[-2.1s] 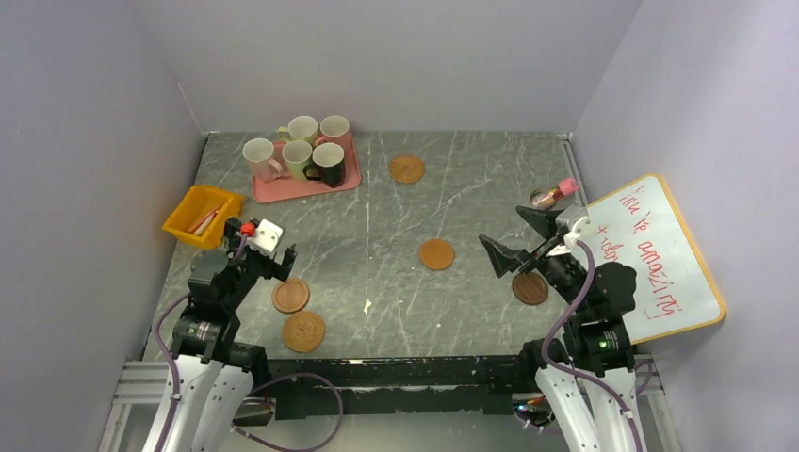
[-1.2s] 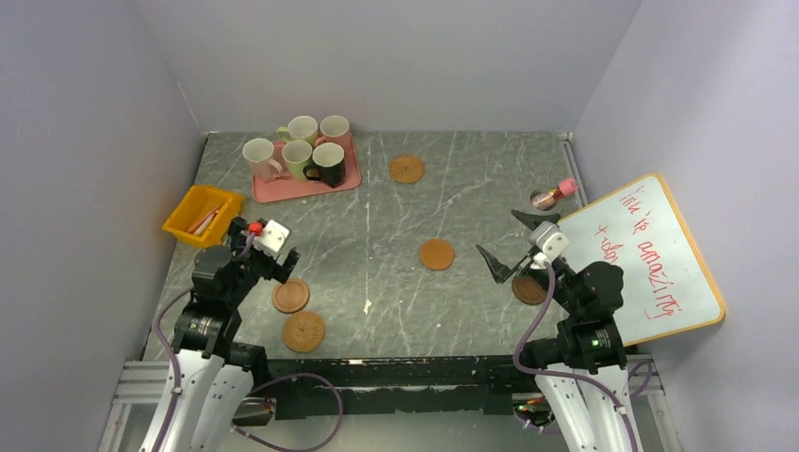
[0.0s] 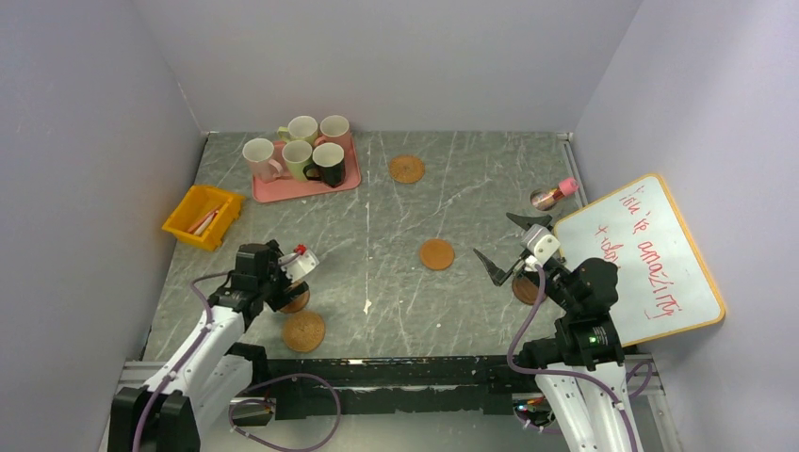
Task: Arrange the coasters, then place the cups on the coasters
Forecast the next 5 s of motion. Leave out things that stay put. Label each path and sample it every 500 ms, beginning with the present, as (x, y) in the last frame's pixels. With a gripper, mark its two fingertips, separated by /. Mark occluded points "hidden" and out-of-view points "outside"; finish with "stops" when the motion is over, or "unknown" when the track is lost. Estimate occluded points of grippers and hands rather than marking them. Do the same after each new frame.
light wooden coaster: (291, 295) (293, 292) (303, 259) stops
woven tan coaster: (303, 331) (303, 331) (303, 331) (303, 331) (303, 331) (304, 331) (305, 332) (305, 332) (306, 330) (313, 322) (318, 316)
robot's left gripper: (264, 261)/(284, 289) (271, 249)/(290, 277) (285, 217)/(305, 242) (276, 206)/(301, 234) (274, 263)/(289, 297) (285, 277)/(291, 313) (298, 283)/(299, 320) (301, 288)/(299, 325) (303, 287)/(301, 323) (309, 278)/(307, 314) (313, 268)/(317, 303)

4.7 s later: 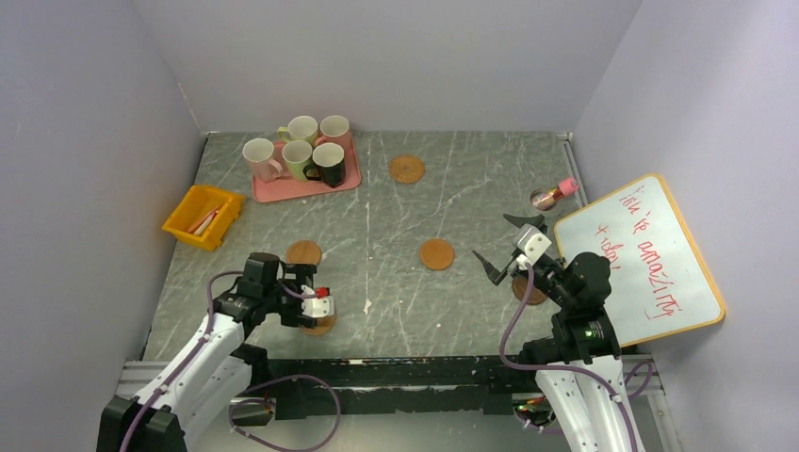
woven tan coaster: (317, 317) (318, 315) (323, 309) (337, 293) (359, 268) stops
robot's left gripper: (311, 273)/(311, 309) (314, 263)/(319, 298) (311, 276)/(311, 312) (329, 259)/(330, 293) (351, 229)/(358, 261) (329, 210)/(346, 242) (325, 222)/(342, 255) (320, 223)/(341, 254) (317, 222)/(340, 252) (312, 218)/(337, 245) (295, 210)/(325, 232)
robot's right gripper: (473, 249)/(502, 215) (473, 249)/(502, 215) (473, 250)/(502, 215) (472, 251)/(500, 217) (462, 241)/(487, 209) (448, 166)/(480, 145) (413, 186)/(444, 164) (396, 210)/(425, 188) (399, 217)/(428, 196) (406, 203)/(437, 183) (411, 196)/(443, 177)

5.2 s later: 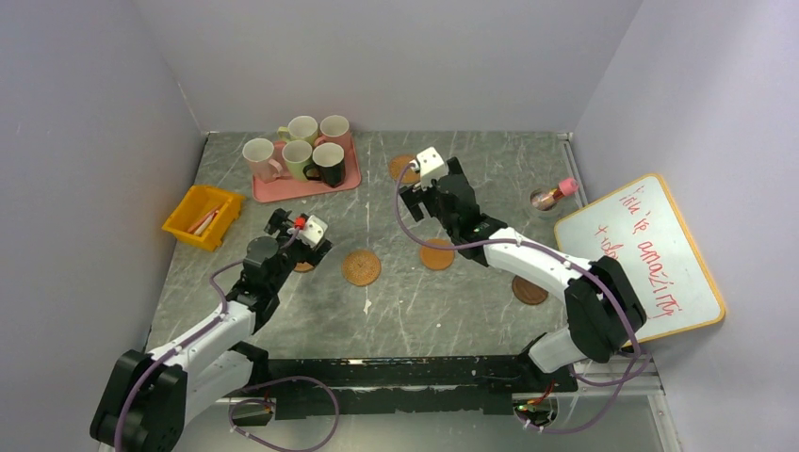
orange cork coaster: (436, 255) (436, 255) (436, 255) (442, 250) (457, 241) (471, 232) (474, 230) (474, 230) (474, 230) hidden hidden
dark brown wooden coaster: (529, 288) (529, 288) (529, 288) (529, 288) (529, 288) (529, 288) (529, 288) (529, 288) (513, 286) (462, 274) (413, 249)
robot's right gripper: (413, 195)/(446, 176) (412, 206)/(442, 185) (410, 229)/(432, 202) (429, 241)/(448, 214) (460, 233)/(482, 209) (492, 226)/(517, 203) (516, 249)/(533, 218) (523, 289)/(532, 255) (499, 284)/(506, 250) (446, 269)/(450, 235) (395, 241)/(406, 209)

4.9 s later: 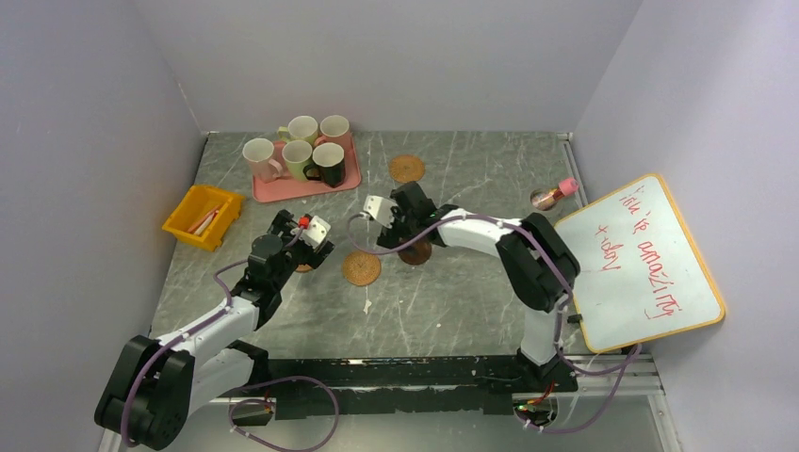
woven tan coaster: (361, 267) (361, 267) (361, 267) (362, 265) (366, 259) (355, 248) (346, 244) stops
robot's left gripper: (295, 215)/(324, 236) (307, 222)/(332, 247) (334, 235)/(352, 265) (346, 226)/(360, 257) (348, 228)/(361, 258) (336, 215)/(353, 243) (323, 212)/(341, 238) (315, 215)/(334, 241) (319, 218)/(338, 245) stops
robot's right gripper: (400, 245)/(409, 213) (398, 219)/(418, 191) (435, 187)/(466, 170) (446, 184)/(479, 168) stops

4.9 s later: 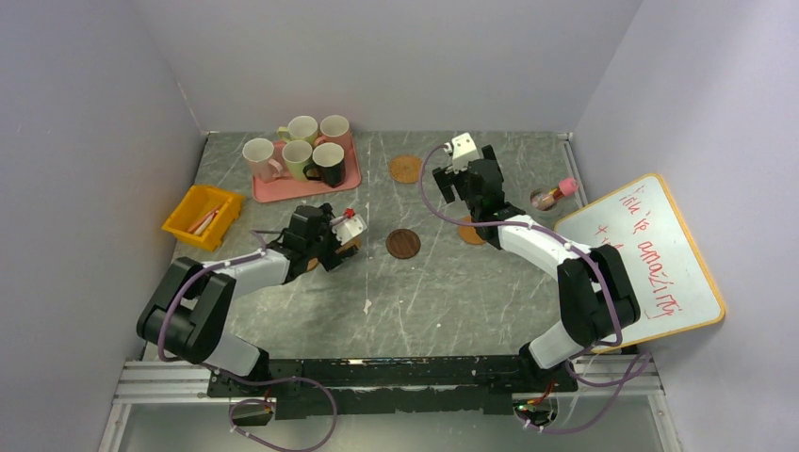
light wooden coaster: (303, 256) (303, 256) (303, 256) (303, 256) (303, 256) (303, 256) (303, 257) (292, 256) (290, 246) stops
robot's left gripper: (324, 223)/(342, 251) (317, 218)/(337, 244) (321, 220)/(341, 246) (318, 217)/(339, 242) (308, 208)/(331, 233) (302, 213)/(321, 241) (289, 219)/(305, 248) (275, 214)/(291, 243) (265, 207)/(283, 234) stops

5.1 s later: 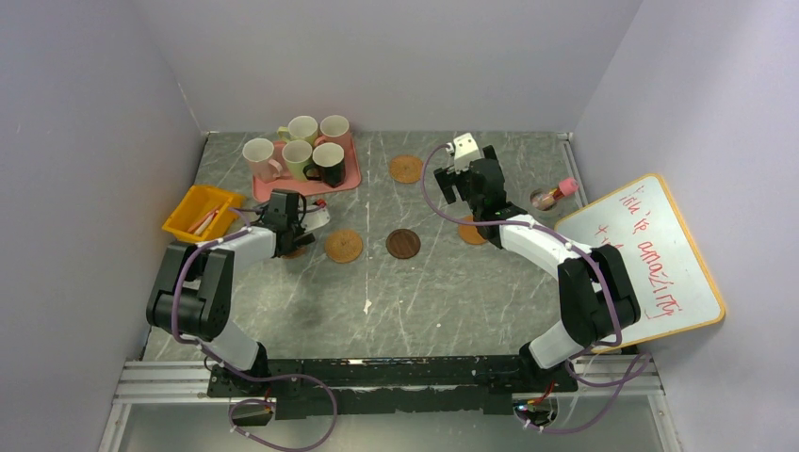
robot's right gripper: (450, 180)/(483, 165) (450, 180)/(483, 165) (450, 179)/(484, 165) (451, 179)/(484, 165) (451, 180)/(484, 165) (451, 180)/(484, 165) (450, 180)/(483, 165) (450, 180)/(483, 165) (453, 179)/(487, 165) (451, 163)/(484, 149) (423, 151)/(452, 136)

